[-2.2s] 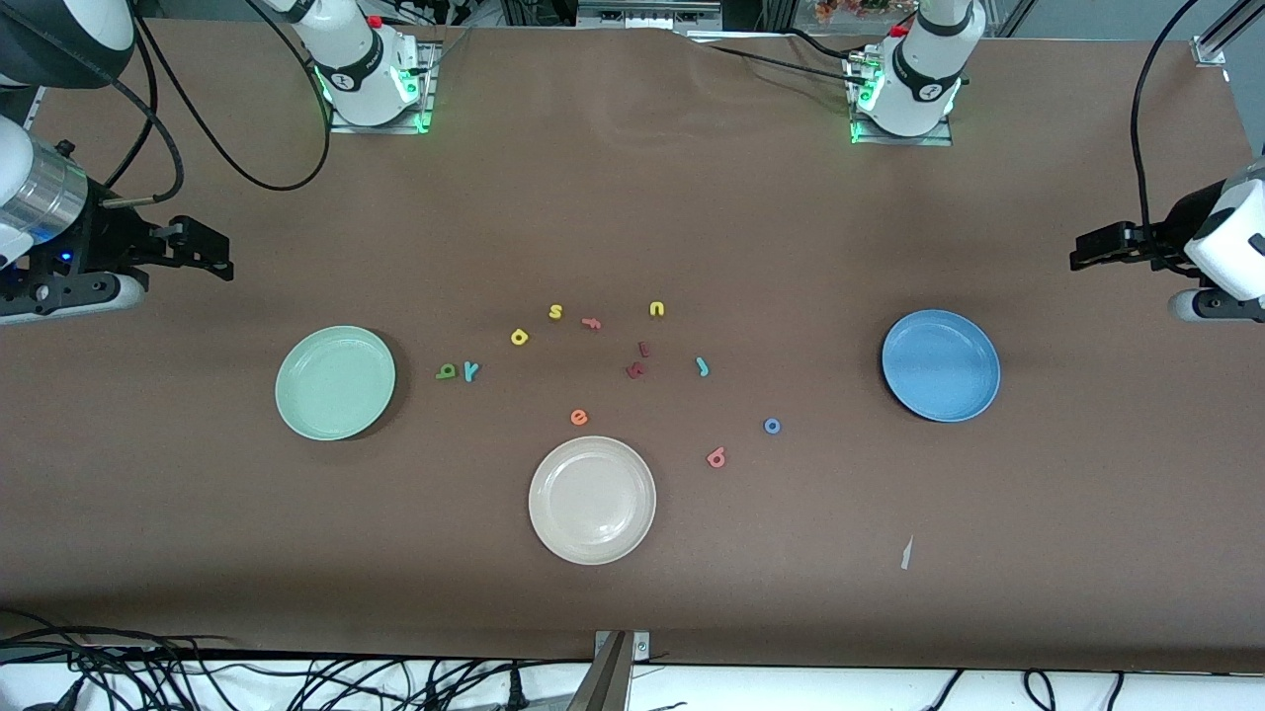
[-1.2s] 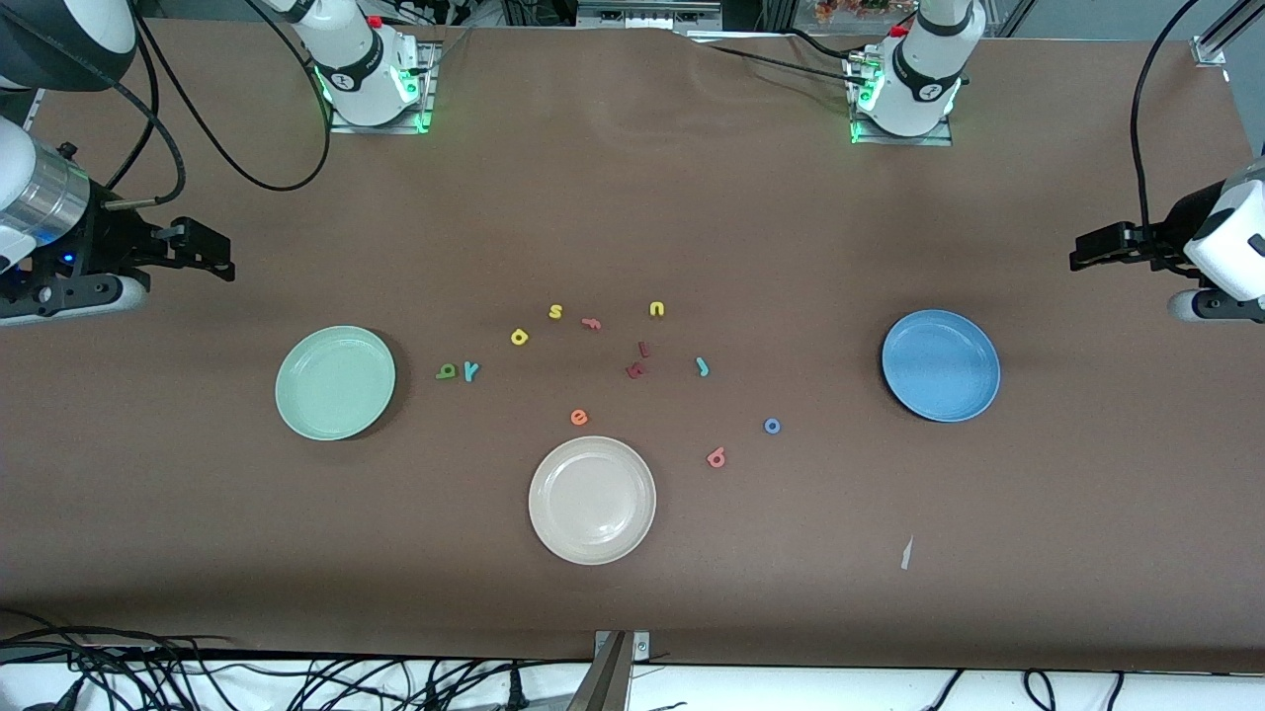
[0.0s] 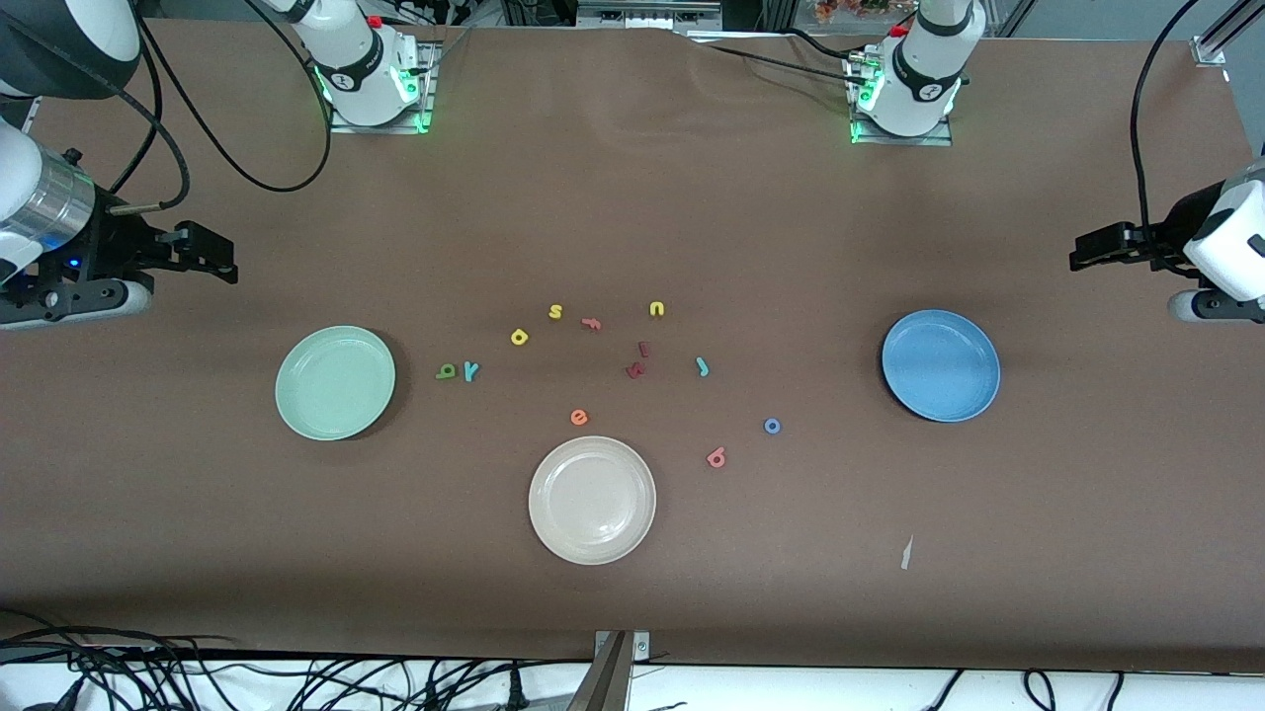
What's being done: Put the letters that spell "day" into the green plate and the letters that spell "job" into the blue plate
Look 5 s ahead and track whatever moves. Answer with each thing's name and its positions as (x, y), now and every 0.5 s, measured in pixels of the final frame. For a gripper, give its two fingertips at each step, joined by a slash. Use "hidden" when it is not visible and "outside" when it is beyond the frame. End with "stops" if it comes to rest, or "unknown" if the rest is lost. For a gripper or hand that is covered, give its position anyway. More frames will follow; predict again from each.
robot's left gripper: (1075, 259)/(1152, 256) (1074, 259)/(1152, 256) (1074, 260)/(1152, 256) (1072, 260)/(1150, 258) (980, 273)/(1053, 273) (849, 319)/(909, 312) (756, 369)/(808, 353) (761, 398)/(808, 382) (760, 412)/(799, 397) (764, 415)/(789, 404) (769, 419)/(783, 412)
robot's right gripper: (157, 287)/(233, 277) (158, 288)/(234, 277) (175, 301)/(249, 290) (275, 355)/(342, 348) (364, 402)/(421, 399) (399, 405)/(451, 403) (402, 382)/(453, 380) (403, 376)/(453, 374) (410, 377)/(460, 375) stops

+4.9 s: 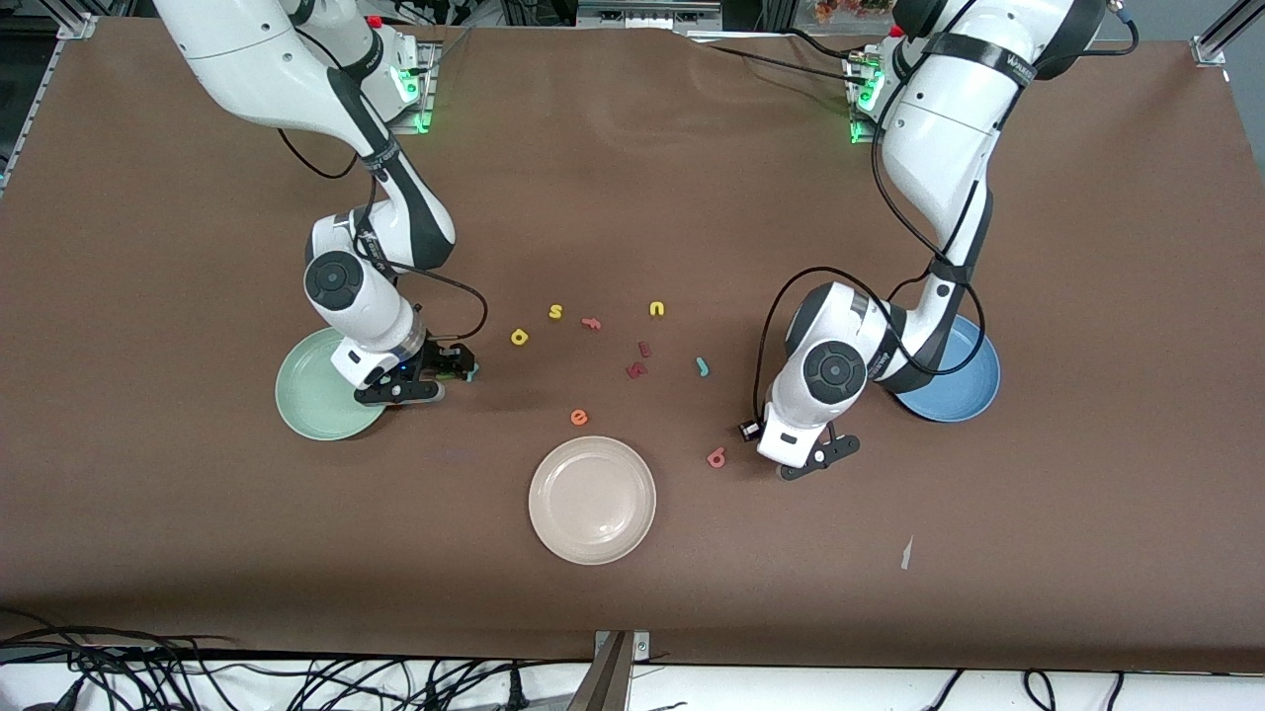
robot's left gripper: (768, 417)/(781, 410) (809, 416)/(823, 410) (879, 376)/(894, 373) (923, 340)/(939, 340) (868, 350)/(915, 343) (750, 361)/(800, 344) (692, 354)/(735, 334) (693, 354)/(719, 339) (702, 353)/(707, 351) (768, 361)/(773, 358) (878, 349)/(884, 348)
robot's right gripper: (417, 379)/(463, 375) (420, 380)/(456, 376) (424, 381)/(451, 378) (428, 381)/(447, 379) (418, 384)/(437, 381) (339, 393)/(362, 388) (354, 390)/(393, 384) (425, 375)/(463, 374) (451, 382)/(487, 382) (450, 377)/(484, 378) (455, 378)/(476, 378)

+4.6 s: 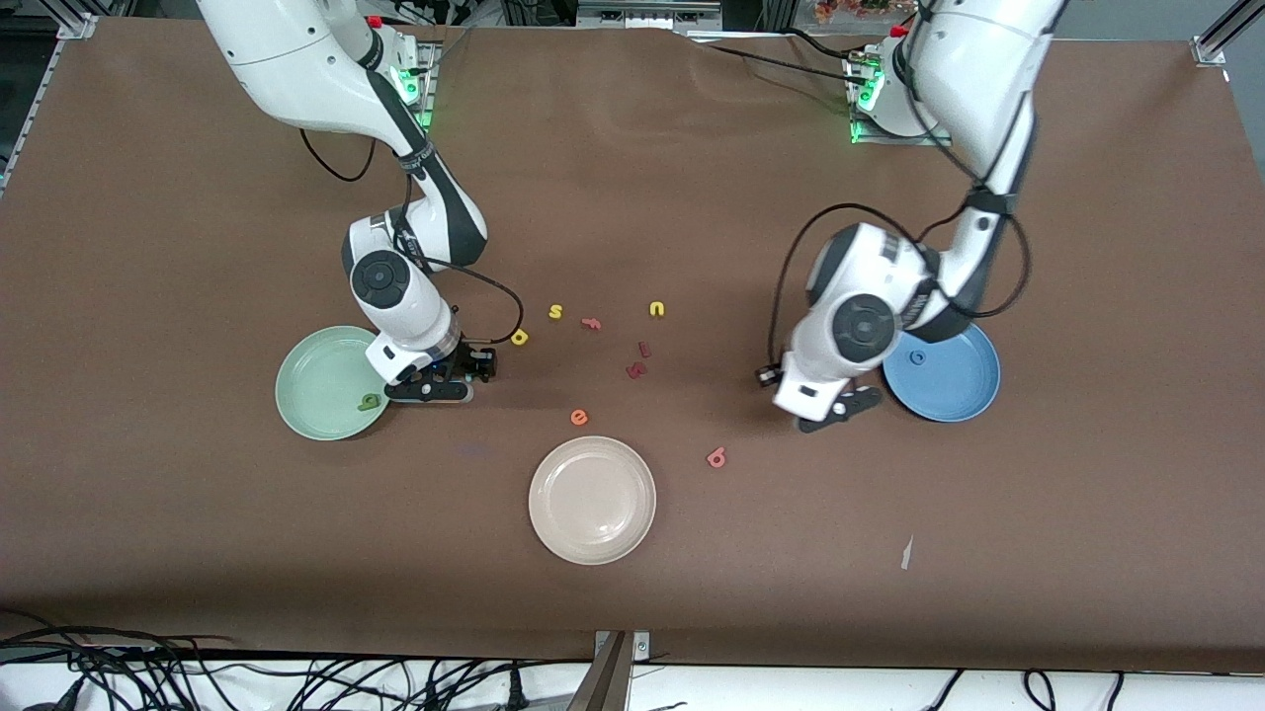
robot's left gripper: (788, 360)/(794, 358) (893, 345)/(900, 345) (936, 330)/(957, 332) (845, 358)/(899, 351) (770, 410)/(815, 382) (732, 455)/(764, 414) (710, 458)/(739, 417) (713, 459)/(741, 420) (713, 454)/(733, 426) (716, 451)/(728, 433) (731, 446)/(744, 429)
robot's right gripper: (450, 377)/(484, 378) (457, 378)/(474, 378) (452, 381)/(463, 381) (384, 385)/(396, 384) (426, 375)/(451, 376) (433, 371)/(458, 373) (443, 368)/(468, 370) (445, 371)/(469, 373) (452, 372)/(465, 373) (452, 374)/(465, 375) (411, 377)/(425, 378)

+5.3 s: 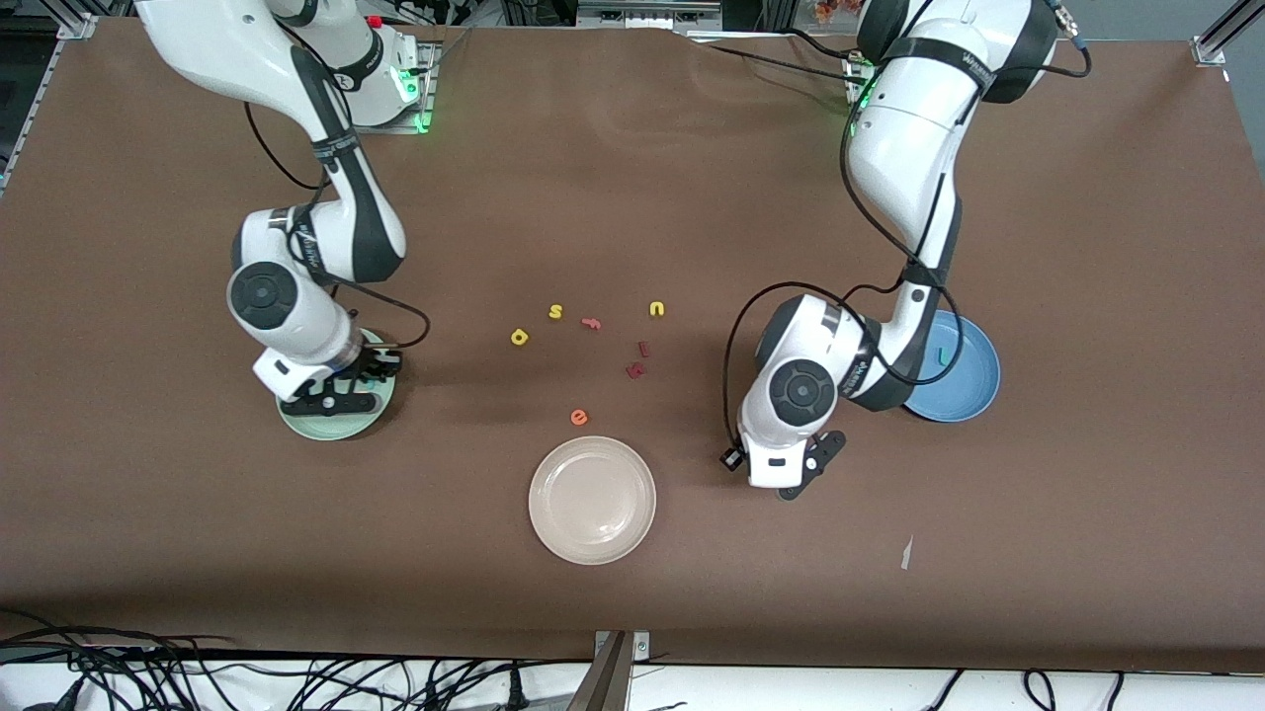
robot's left gripper: (748, 436)/(763, 420) (816, 403)/(836, 392) (897, 353)/(920, 347) (924, 333)/(961, 329) (941, 342)/(1001, 331) (972, 303)/(1034, 286) (1042, 269)/(1112, 248) (1099, 248)/(1178, 245) (1068, 281)/(1144, 281) stops
robot's right gripper: (364, 377)/(379, 377) (350, 370)/(376, 369) (399, 363)/(432, 365) (466, 346)/(497, 355) (498, 342)/(525, 355) (505, 340)/(529, 351) (510, 340)/(528, 348) (505, 336)/(533, 349) (512, 337)/(530, 345) (503, 345)/(517, 350) (380, 373)/(397, 375)

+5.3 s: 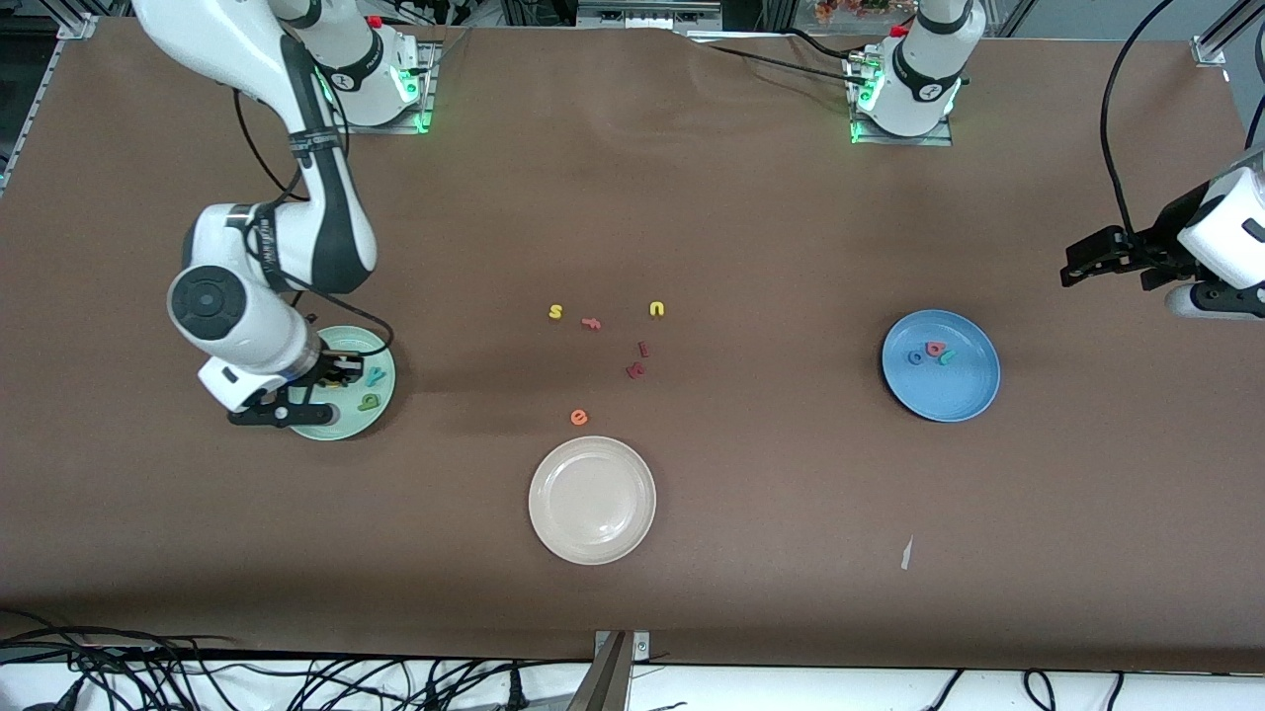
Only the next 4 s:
robot's right gripper: (324, 381)/(342, 381) (316, 374)/(340, 373) (274, 359)/(335, 357) (208, 353)/(282, 351) (202, 355)/(275, 354) (171, 303)/(244, 298) (158, 270)/(233, 265) stops

